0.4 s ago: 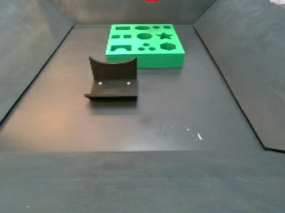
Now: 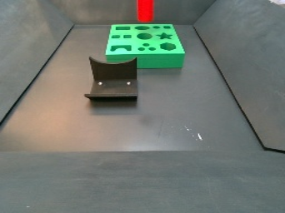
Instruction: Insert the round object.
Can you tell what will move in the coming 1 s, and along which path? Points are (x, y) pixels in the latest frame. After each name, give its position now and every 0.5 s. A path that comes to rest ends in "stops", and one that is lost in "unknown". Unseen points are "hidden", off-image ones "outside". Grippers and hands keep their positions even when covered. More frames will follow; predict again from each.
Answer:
red cylinder peg: (145, 10) (144, 18) (143, 19)

